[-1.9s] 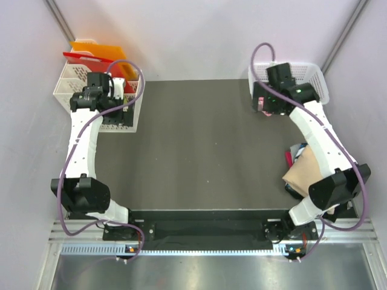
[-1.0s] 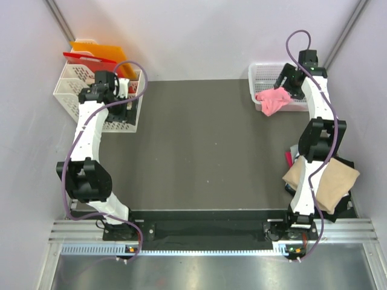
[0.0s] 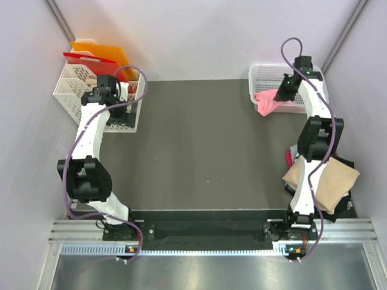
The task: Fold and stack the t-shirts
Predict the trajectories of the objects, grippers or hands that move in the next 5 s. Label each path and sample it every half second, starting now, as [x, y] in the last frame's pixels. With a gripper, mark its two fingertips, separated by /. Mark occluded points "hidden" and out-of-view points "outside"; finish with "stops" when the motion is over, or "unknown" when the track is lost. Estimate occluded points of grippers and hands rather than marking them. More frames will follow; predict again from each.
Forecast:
pink t-shirt: [270, 101] [226, 87] [189, 139] [190, 152] [190, 158] [190, 158] [190, 158] [190, 158] [191, 162] [191, 162] [192, 158]
robot's left gripper: [111, 124]/[132, 126] [112, 124]/[133, 126] [113, 128]/[134, 129] [115, 127]/[136, 128] [149, 129]/[165, 139] [163, 127]/[178, 134] [185, 128]/[199, 136] [188, 145]/[201, 151] [195, 147]/[195, 147] [164, 131]/[164, 131] [150, 164]/[152, 165]
robot's right gripper: [274, 99]/[274, 99] [217, 66]/[218, 66] [208, 84]/[208, 84] [201, 115]/[201, 115] [191, 107]/[208, 107] [224, 149]/[242, 146] [220, 177]/[234, 173] [213, 178]/[223, 175] [216, 179]/[216, 179] [239, 153]/[239, 153] [245, 142]/[245, 142]

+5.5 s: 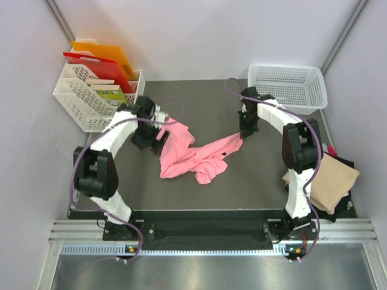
pink t-shirt: [192, 154] [189, 156] [189, 156] [189, 155] [190, 139] [205, 166] [209, 153] [200, 164] [197, 170] stops
robot's left gripper: [144, 149]/[160, 157] [176, 137]/[190, 144] [180, 138]/[193, 145] [187, 137]/[187, 137] [128, 117]/[128, 117] [125, 172]/[125, 172] [131, 149]/[131, 149] [128, 169]/[134, 172] [121, 158]/[138, 169] [132, 168]/[141, 173] [133, 179]/[141, 183]
robot's right gripper: [242, 138]/[243, 138] [241, 145]/[241, 145] [241, 146]/[241, 146] [240, 146]/[240, 146] [244, 122]/[244, 122] [258, 131]/[258, 131] [255, 113]/[255, 113] [260, 133]/[260, 133] [258, 136]/[258, 136] stops

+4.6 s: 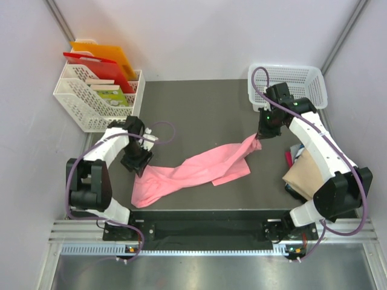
pink t-shirt: [197, 170] [197, 170] [197, 170] [205, 162] [213, 154] [218, 153] [197, 160] [195, 132] [219, 164] [196, 202] [199, 177]
robot's left gripper: [133, 172]/[141, 176] [134, 179]/[141, 183] [137, 180]/[140, 181] [136, 159]/[136, 159] [117, 137]/[117, 137] [84, 116]/[84, 116] [93, 130]/[93, 130] [89, 92]/[89, 92] [76, 124]/[76, 124] [103, 144]/[103, 144] [124, 125]/[124, 125]
robot's right gripper: [258, 137]/[258, 137] [257, 137]/[258, 137] [257, 137]/[257, 137] [256, 127]/[256, 127] [262, 122]/[262, 122] [284, 138]/[284, 138] [268, 125]/[269, 125] [267, 103]/[267, 103] [294, 144]/[294, 144] [266, 150]/[266, 150] [260, 131]/[260, 131]

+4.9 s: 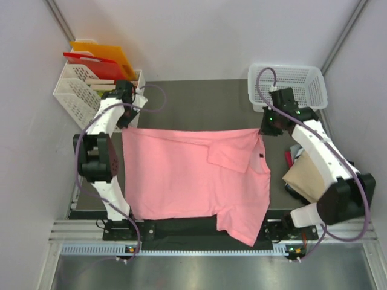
pink t-shirt: [198, 178] [203, 169] [204, 165] stops
robot's left gripper: [121, 128]/[121, 128] [133, 127]/[133, 127] [135, 129]/[135, 129] [136, 128]/[136, 128] [138, 122]/[138, 122] [138, 122]/[138, 122] [138, 123]/[138, 123] [135, 125]/[135, 125] [133, 126]/[138, 131] [136, 133]/[136, 133] [135, 126]/[138, 128]
robot's right gripper: [261, 132]/[261, 132] [258, 116]/[259, 117] [255, 117]/[267, 120] [241, 152]/[249, 153] [241, 152]/[249, 153] [244, 152]/[252, 153] [248, 155]/[248, 155] [250, 144]/[251, 144] stops

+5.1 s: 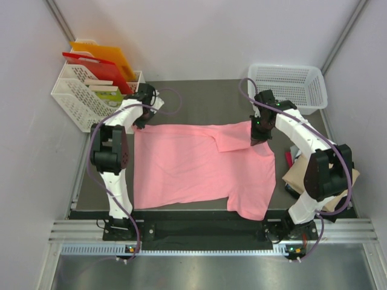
robot's left gripper: [135, 125]/[138, 128] [137, 130]/[137, 130] [137, 128]/[137, 128] [135, 118]/[135, 118] [135, 125]/[140, 130] [137, 126]/[140, 129] [135, 126]/[139, 132] [135, 127]/[135, 127] [135, 124]/[135, 124] [131, 121]/[131, 121] [130, 138]/[135, 143]
robot's right gripper: [253, 144]/[253, 144] [253, 144]/[253, 144] [253, 143]/[253, 143] [253, 141]/[254, 141] [253, 141]/[253, 141] [253, 142]/[253, 142] [253, 142]/[254, 142] [254, 143]/[254, 143] [255, 142]/[255, 142] [260, 138]/[261, 138] [263, 130]/[264, 130]

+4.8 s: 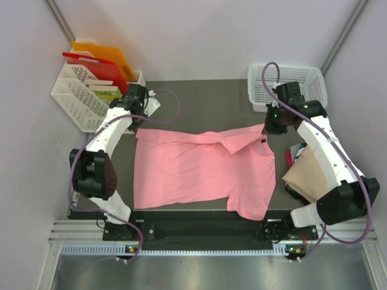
robot's left gripper: [129, 128]/[129, 128] [135, 143]/[141, 148] [140, 129]/[145, 133] [133, 134]/[138, 137] [134, 137]/[136, 138] [132, 137]/[137, 140] [133, 141]/[138, 143] [132, 143]/[137, 144] [132, 143]/[137, 144] [132, 142]/[139, 143] [132, 139]/[140, 140]

